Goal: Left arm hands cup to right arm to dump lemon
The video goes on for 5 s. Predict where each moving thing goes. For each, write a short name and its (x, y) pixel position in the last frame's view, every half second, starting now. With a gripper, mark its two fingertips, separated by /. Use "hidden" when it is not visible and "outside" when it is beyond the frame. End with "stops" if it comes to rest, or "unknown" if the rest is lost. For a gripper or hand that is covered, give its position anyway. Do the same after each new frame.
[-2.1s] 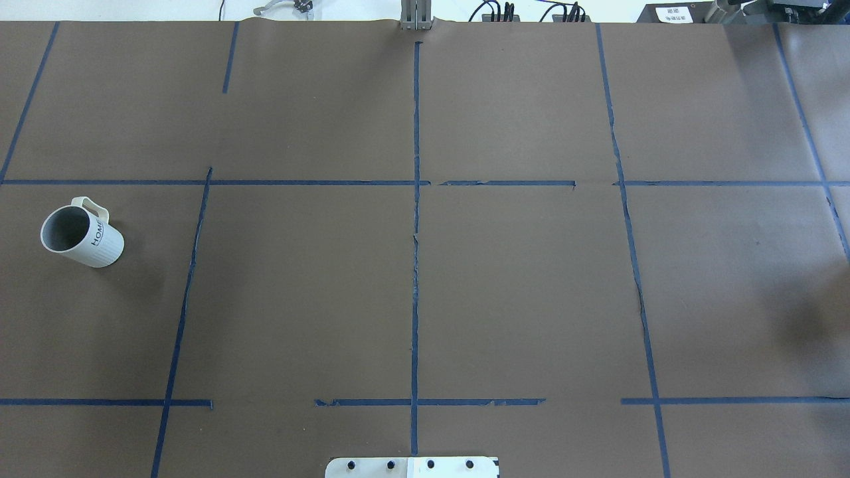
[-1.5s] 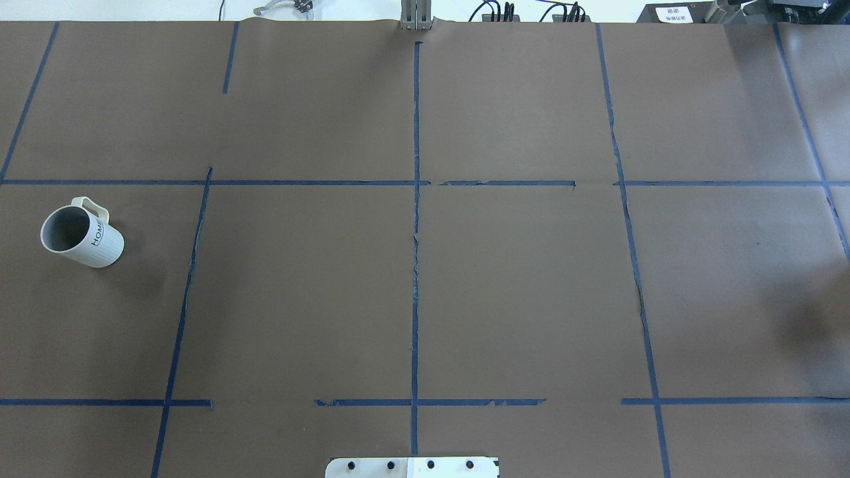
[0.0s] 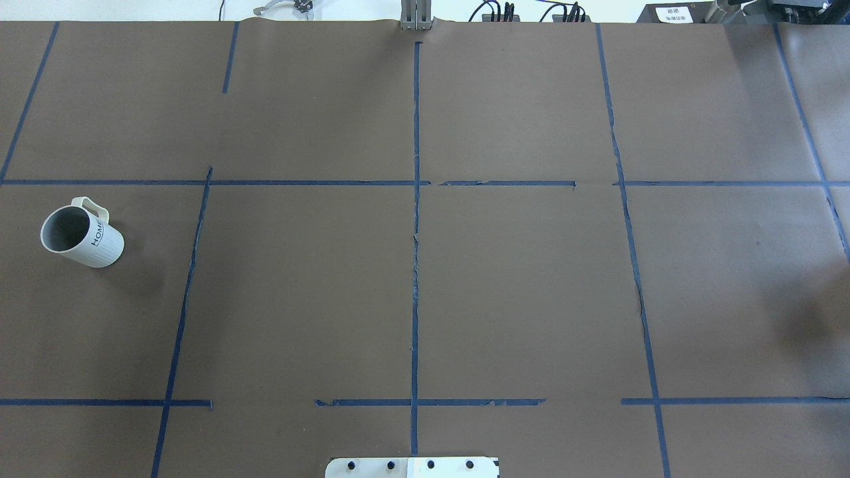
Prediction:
white mug: (82, 235) (82, 235) (82, 235) (82, 235) (82, 235) (82, 235) (88, 235) (146, 219) (253, 197) (353, 195) (397, 181)
yellow lemon: hidden hidden hidden hidden hidden hidden hidden hidden hidden (353, 202) (396, 187)
robot's left gripper: outside outside outside outside outside/(49, 239) (14, 235)/(65, 237) (50, 243)/(87, 244) (110, 230)/(114, 230) (241, 209)/(243, 209) (330, 210)/(333, 210) (384, 191)/(386, 190)
robot's right gripper: outside outside outside outside outside outside outside (826, 239)/outside (708, 217)/(752, 201) (600, 210)/(646, 193) (514, 230)/(564, 206)

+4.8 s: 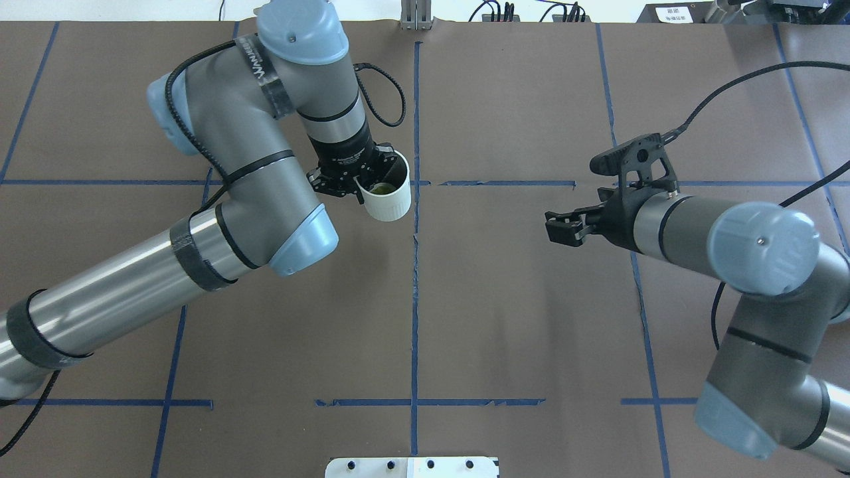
white mug: (385, 186) (415, 174) (454, 196) (462, 206) (470, 216) (469, 224) (465, 235) (469, 241) (472, 246) (474, 247) (528, 227)
yellow lemon: (384, 193) (414, 179) (452, 203) (460, 212) (467, 221) (467, 230) (464, 240) (467, 250) (470, 256) (471, 255) (507, 247)
robot's left gripper: (363, 200)/(365, 199) (403, 189)/(406, 187) (431, 212)/(433, 211) (443, 226)/(445, 225) (446, 230)/(448, 229) (447, 235)/(450, 234) (441, 251)/(444, 250) (445, 260)/(448, 259) (449, 265)/(451, 264) (442, 261)/(473, 251) (416, 231)/(482, 208)
robot's right gripper: (548, 218)/(595, 196) (477, 254)/(528, 227) (450, 263)/(504, 237) (448, 260)/(502, 236) (448, 258)/(502, 236) (448, 259)/(502, 236) (447, 260)/(501, 238) (445, 261)/(499, 239) (445, 261)/(496, 239) (448, 257)/(496, 237) (492, 243)/(541, 228)

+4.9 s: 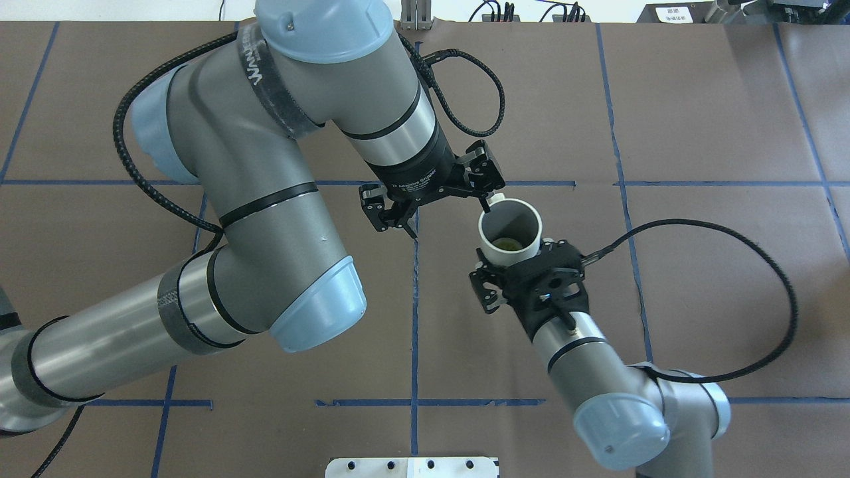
white mug: (510, 234) (647, 185) (781, 183) hidden hidden hidden hidden hidden hidden hidden hidden
robot's left gripper: (418, 232)/(484, 209) (403, 229)/(467, 206) (400, 229)/(462, 207) (397, 229)/(459, 207) (397, 229)/(459, 207) (397, 229)/(459, 207) (398, 228)/(461, 206) (400, 228)/(463, 204) (399, 227)/(463, 204) (397, 228)/(460, 204) (393, 229)/(455, 205)
robot's right gripper: (480, 249)/(528, 231) (607, 203)/(655, 193) (755, 202)/(798, 196) outside outside outside outside outside outside outside outside

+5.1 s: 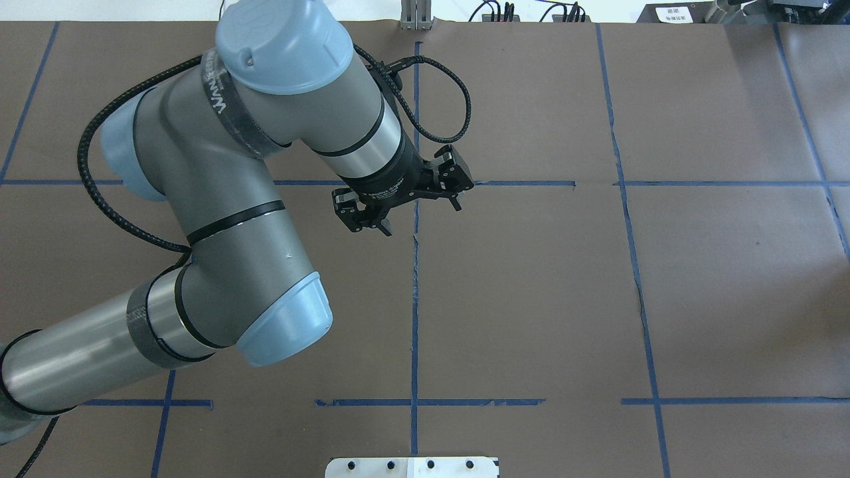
white mug: hidden hidden (804, 108) (717, 113) (621, 131) (539, 162) (472, 190) (457, 197) (453, 196) (452, 197) (449, 188)
robot's left gripper: (392, 229)/(455, 205) (390, 229)/(452, 205) (384, 222)/(446, 199) (379, 212)/(441, 188) (373, 200)/(434, 175) (365, 192)/(424, 166) (381, 191)/(440, 163) (401, 218)/(458, 192) (405, 222)/(456, 199) (420, 218)/(439, 209) (422, 203)/(424, 202)
robot's right gripper: outside outside (795, 88)/(782, 130) (688, 98)/(699, 123) (565, 138)/(597, 150) (472, 181)/(516, 183) (441, 206)/(489, 197) (431, 207)/(480, 195) (430, 207)/(479, 193) (426, 210)/(475, 195) (423, 226)/(477, 208)

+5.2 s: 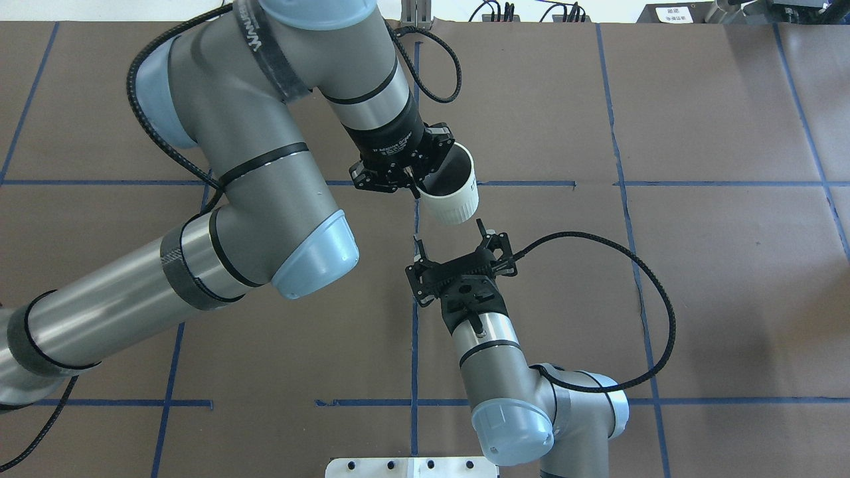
white mug: (448, 182) (394, 150) (277, 178) (142, 208) (83, 242) (69, 263) (61, 267) stops
robot's left gripper: (418, 189)/(421, 188) (367, 159)/(370, 158) (244, 184)/(247, 184) (103, 207)/(105, 207) (43, 242)/(45, 242) (27, 269)/(39, 270) outside outside outside outside outside
robot's right gripper: (424, 244)/(477, 225) (427, 251)/(480, 232) (483, 213)/(535, 194) (570, 155)/(621, 139) (689, 138)/(740, 126) (740, 147)/(792, 139) (797, 168)/(849, 166) outside outside outside outside

